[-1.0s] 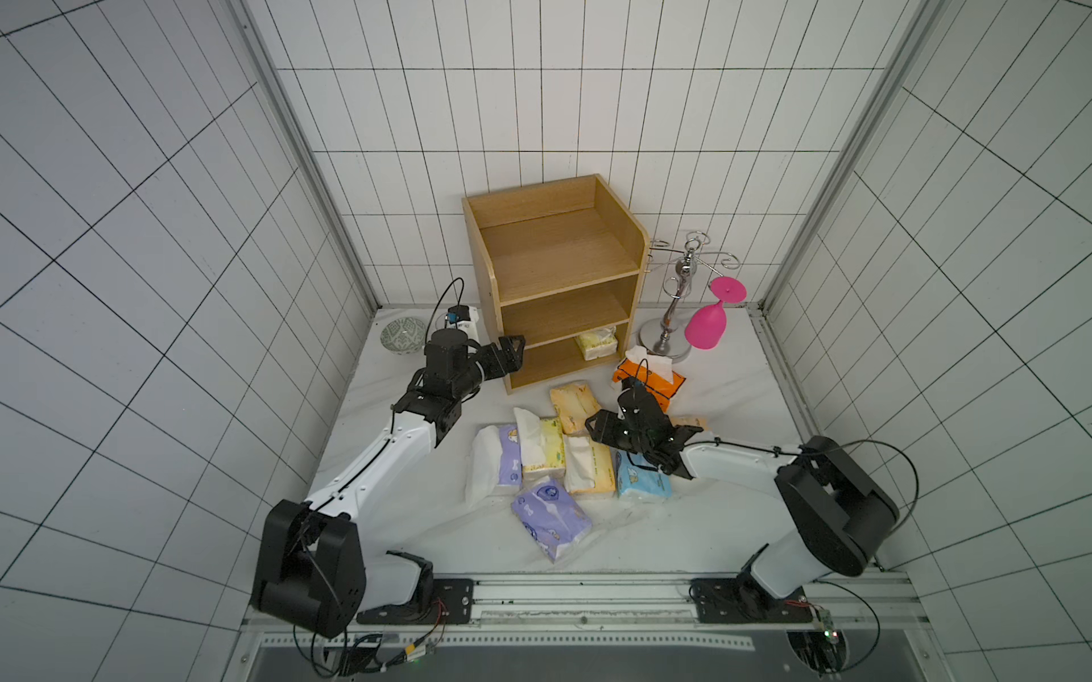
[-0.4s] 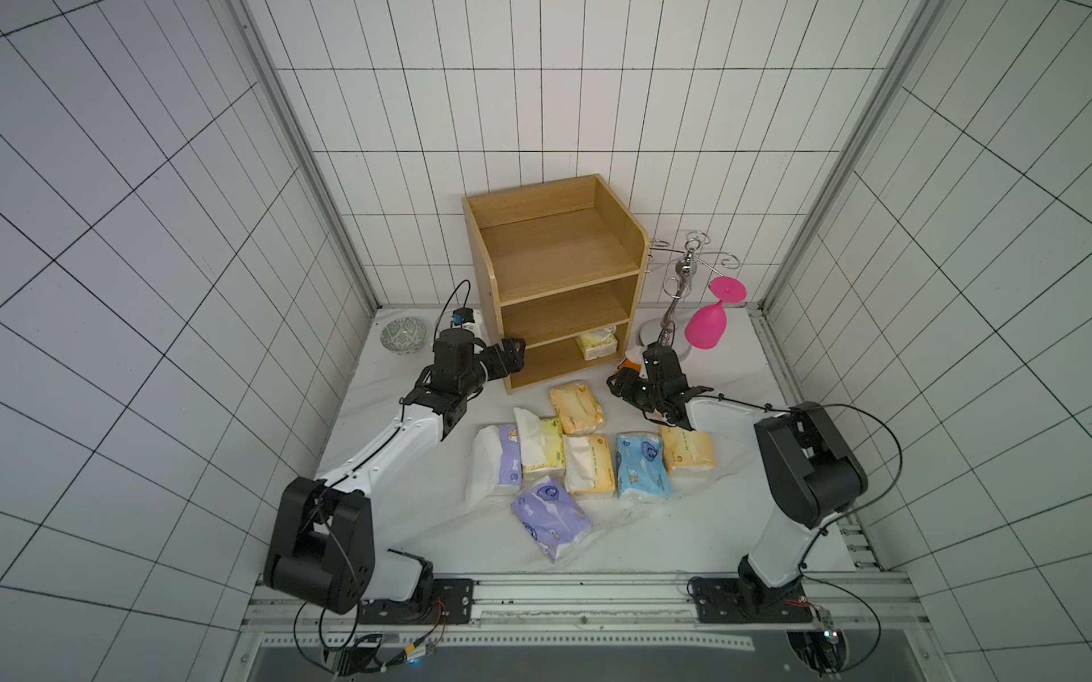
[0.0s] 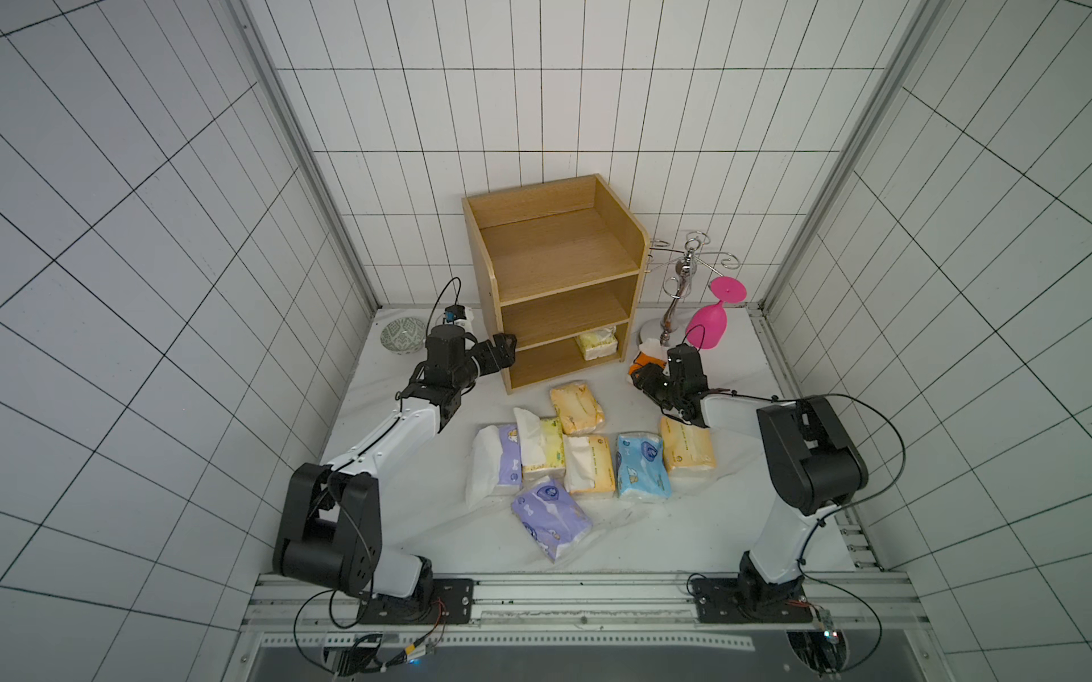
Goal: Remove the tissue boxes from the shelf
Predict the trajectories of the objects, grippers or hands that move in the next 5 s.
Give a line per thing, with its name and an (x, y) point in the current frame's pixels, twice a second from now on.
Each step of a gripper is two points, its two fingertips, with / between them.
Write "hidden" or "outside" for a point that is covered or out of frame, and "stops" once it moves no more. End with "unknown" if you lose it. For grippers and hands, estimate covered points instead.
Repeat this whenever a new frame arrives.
yellow tissue pack: (595, 341) (595, 341) (595, 341) (593, 340) (589, 344) (595, 363) (607, 387) (616, 391) (617, 393) (619, 399) (626, 404)
robot's left gripper: (482, 348)/(515, 339) (485, 345)/(517, 337) (487, 343)/(519, 337) (488, 341)/(520, 336) (489, 341)/(520, 336) (490, 342)/(522, 336) (499, 343)/(532, 338) (494, 349)/(528, 342) (486, 365)/(522, 358) stops
robot's right gripper: (631, 374)/(645, 385) (603, 354)/(617, 367) (594, 343)/(606, 358) (594, 339)/(600, 347) (599, 348)/(600, 349) (603, 374)/(604, 375) (625, 406)/(629, 410) (636, 407)/(651, 416) (616, 381)/(640, 386) (622, 400)/(633, 401) (626, 410)/(647, 412)

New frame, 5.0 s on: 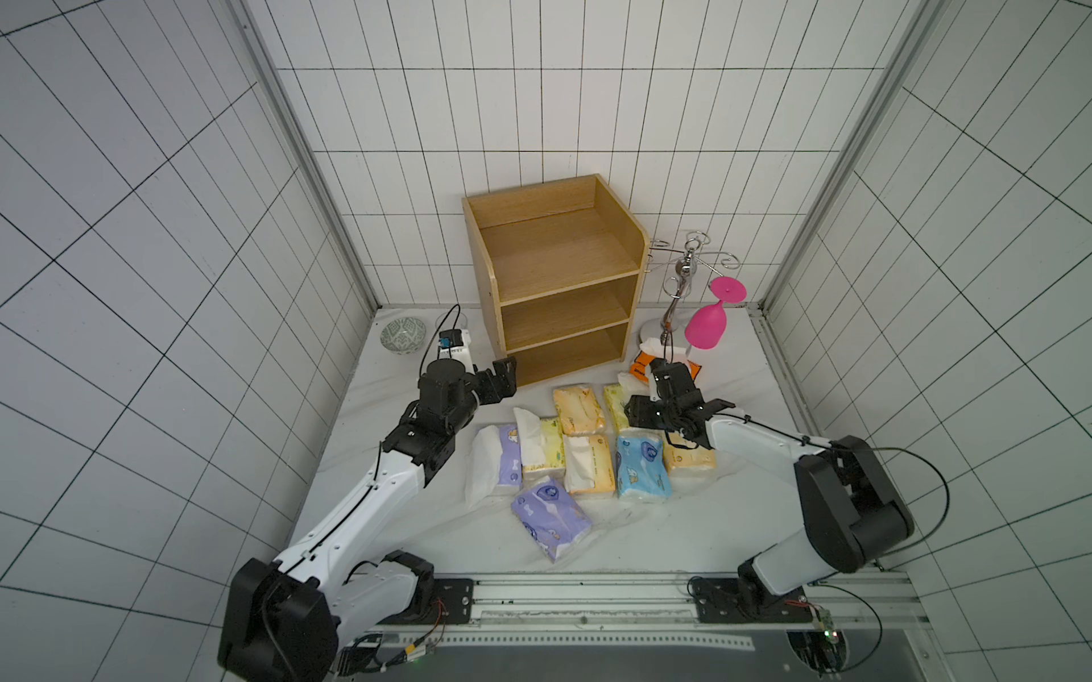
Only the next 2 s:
robot's left gripper: (476, 367)/(514, 360) (418, 380)/(461, 368) (388, 410)/(427, 393) (401, 395)/(438, 382) (403, 392)/(442, 380)
robot's right gripper: (626, 409)/(649, 411) (696, 364)/(742, 374) (736, 402)/(780, 417) (728, 390)/(771, 403) (728, 389)/(770, 401)

